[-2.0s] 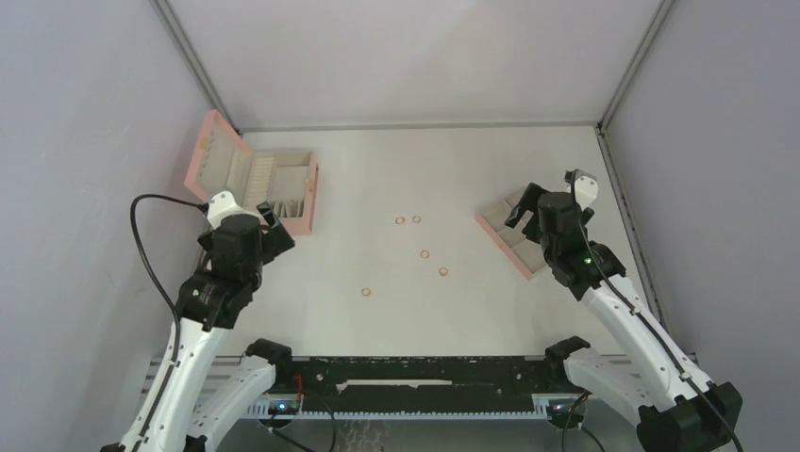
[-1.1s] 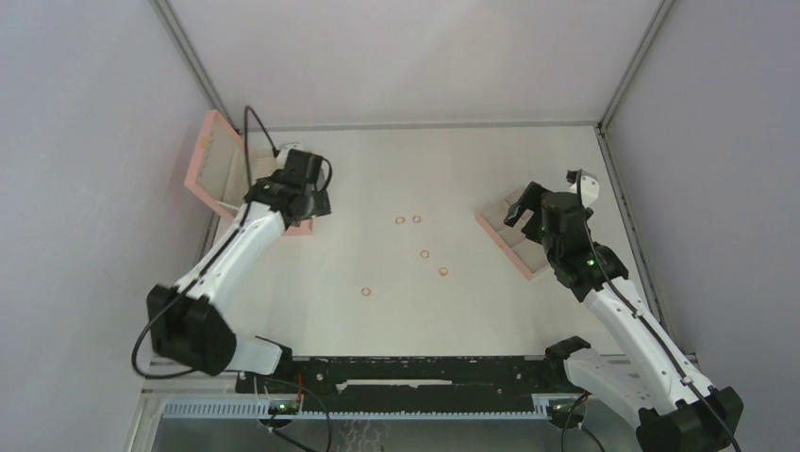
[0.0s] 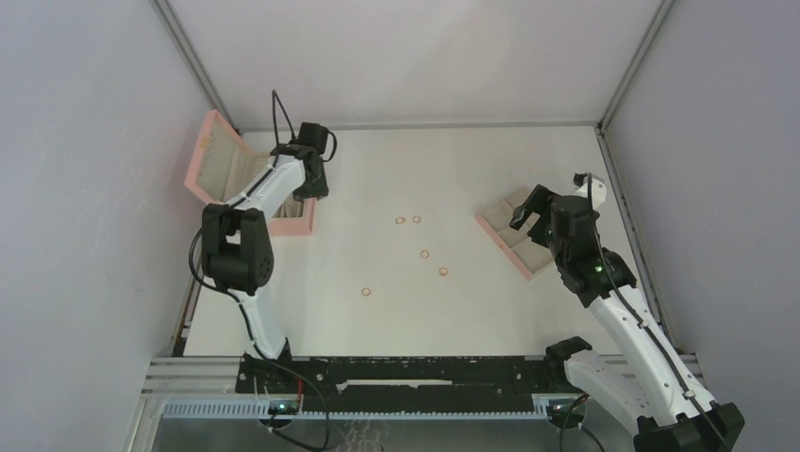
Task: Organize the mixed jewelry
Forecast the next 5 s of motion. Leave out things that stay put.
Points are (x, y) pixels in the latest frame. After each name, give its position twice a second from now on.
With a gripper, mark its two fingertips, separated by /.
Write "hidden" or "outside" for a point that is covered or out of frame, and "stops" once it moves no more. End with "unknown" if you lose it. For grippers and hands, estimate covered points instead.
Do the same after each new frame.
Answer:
pink jewelry box: (254, 180) (254, 180) (257, 186) (316, 186) stops
robot's left gripper: (304, 200)/(316, 198) (303, 206)/(313, 204) (316, 207)/(316, 207) (357, 232)/(357, 232) (346, 235)/(370, 244) (361, 252)/(389, 264) (346, 267)/(375, 274) (337, 253)/(367, 250) (320, 248)/(349, 243) (322, 253)/(351, 248) (324, 255)/(353, 250)
robot's right gripper: (518, 211)/(551, 226) (518, 211)/(550, 226) (519, 211)/(551, 226) (518, 212)/(550, 228) (513, 215)/(546, 229) (478, 228)/(511, 231) (460, 241)/(492, 237) (451, 263)/(468, 260) (439, 272)/(446, 269) stops

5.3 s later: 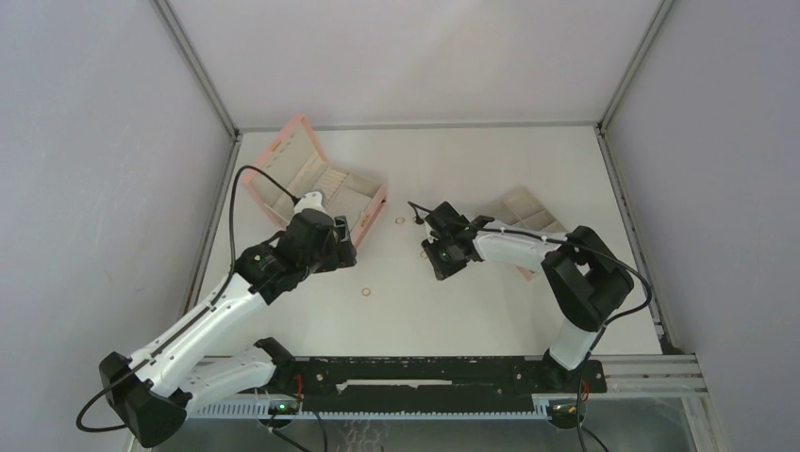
small gold ring: hidden (442, 272) (442, 272) (435, 274) (433, 275) (435, 275) (427, 253) (422, 249) stops
robot's left gripper: (324, 255)/(353, 251) (326, 256)/(355, 252) (327, 256)/(355, 252) (327, 257)/(356, 253) (327, 258)/(356, 254) (328, 261)/(358, 256) (370, 261)/(391, 258) (404, 258)/(417, 256) (413, 250)/(422, 248) stops
robot's right gripper: (438, 277)/(444, 273) (447, 253)/(457, 253) (448, 268)/(458, 269) (435, 267)/(442, 265) (436, 276)/(443, 272) (439, 273)/(439, 273) (431, 247)/(431, 247) (425, 249)/(425, 249) (425, 249)/(425, 249) (424, 250)/(424, 250) (430, 246)/(435, 246)

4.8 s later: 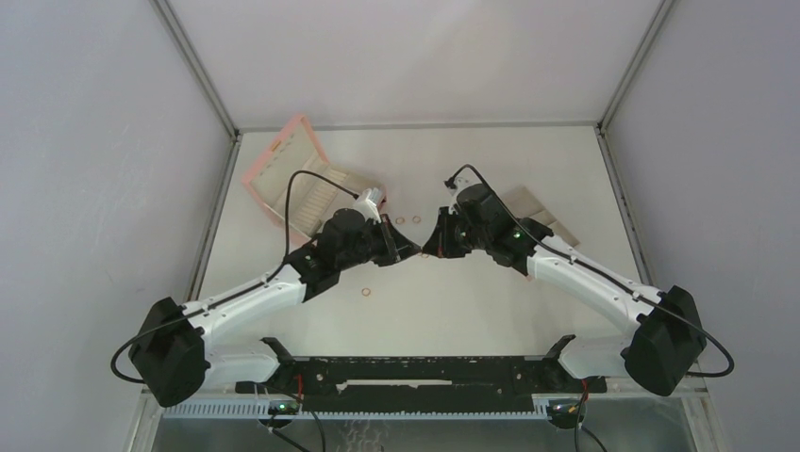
pink jewelry box: (315, 192) (315, 192) (315, 192) (315, 192) (315, 192) (315, 192) (315, 192) (315, 192) (315, 192) (315, 192) (330, 199)
small gold ring: (420, 251) (418, 253) (418, 260) (418, 260) (417, 259) (418, 254) (437, 232) (446, 230) (449, 236) (449, 236) hidden
small gold ring: (400, 220) (400, 220) (400, 220) (400, 220) (400, 220) (400, 220) (400, 220) (400, 220) (400, 220) (400, 220) (417, 229)
robot's left gripper: (419, 248)/(419, 248) (413, 249)/(413, 249) (417, 256)/(417, 256) (416, 255)/(416, 255) (416, 254)/(416, 254) (407, 254)/(417, 260) (341, 240)/(362, 229) (313, 248)/(326, 232) (325, 249)/(331, 241) (329, 248)/(329, 248) (335, 253)/(335, 253)
robot's right gripper: (424, 250)/(424, 250) (438, 241)/(446, 241) (429, 254)/(428, 251) (420, 260)/(419, 258) (419, 256)/(418, 256) (419, 253)/(419, 253) (445, 227)/(445, 227) (452, 233)/(452, 233) stops

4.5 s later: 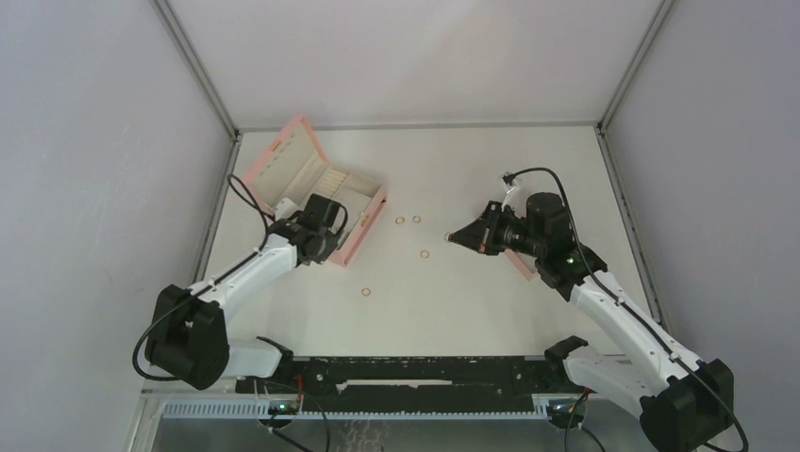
pink jewelry box: (315, 192) (331, 200) (347, 207) (347, 211) (336, 213) stops
small gold ring: (449, 236) hidden hidden hidden hidden hidden hidden hidden hidden (368, 214) (368, 214)
small gold ring: (400, 220) (419, 230) (437, 239) (445, 243) stops
robot's left gripper: (329, 248)/(329, 248) (336, 253)/(336, 253) (332, 255)/(332, 255) (300, 266)/(300, 266) (291, 282)/(312, 266) (264, 260)/(288, 241) (265, 266)/(289, 249) (268, 270)/(291, 253) (269, 272)/(291, 255) (273, 273)/(295, 257) (330, 286)/(355, 281)
robot's right gripper: (452, 237)/(452, 237) (447, 233)/(447, 233) (440, 236)/(440, 236) (425, 234)/(425, 234) (384, 214)/(384, 214) (369, 208)/(369, 208) (370, 209)/(370, 209) (371, 211)/(371, 211) (366, 212)/(374, 209) (363, 201)/(374, 197) (434, 212)/(449, 210)

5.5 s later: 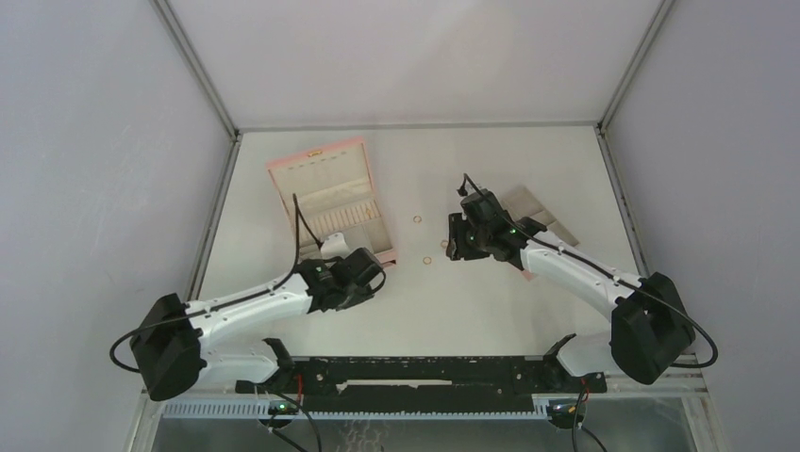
robot's left gripper: (351, 296)/(366, 291) (354, 297)/(359, 292) (347, 286)/(353, 280) (360, 282)/(370, 278) (359, 292)/(368, 290) (388, 295)/(398, 294) (375, 291)/(385, 289) (355, 299)/(360, 295) (358, 299)/(362, 294) (363, 296)/(368, 291) (371, 295)/(371, 295)

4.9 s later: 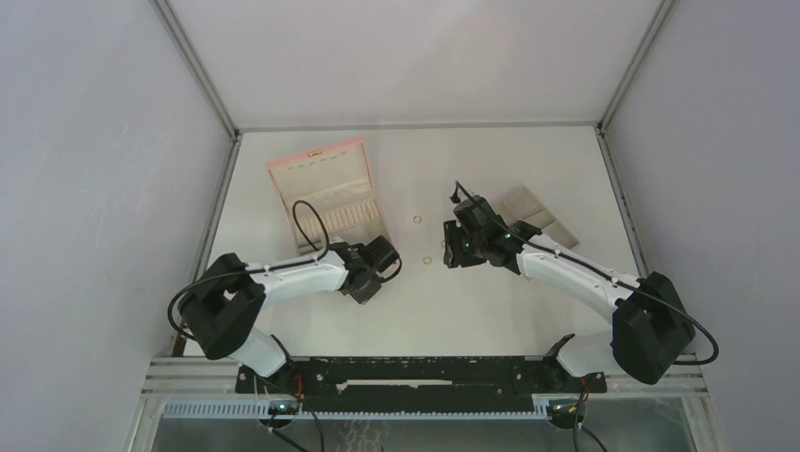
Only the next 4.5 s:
robot's left gripper: (370, 293)/(370, 292) (376, 291)/(384, 289) (371, 285)/(379, 286) (371, 290)/(374, 290) (401, 300)/(401, 300) (414, 305)/(418, 309) (413, 305)/(420, 307) (410, 301)/(416, 304) (405, 300)/(411, 302) (406, 310)/(413, 312)
robot's right gripper: (446, 260)/(459, 258) (448, 258)/(461, 256) (448, 258)/(461, 256) (448, 258)/(461, 256) (454, 256)/(467, 254) (477, 246)/(490, 246) (474, 248)/(488, 248) stops

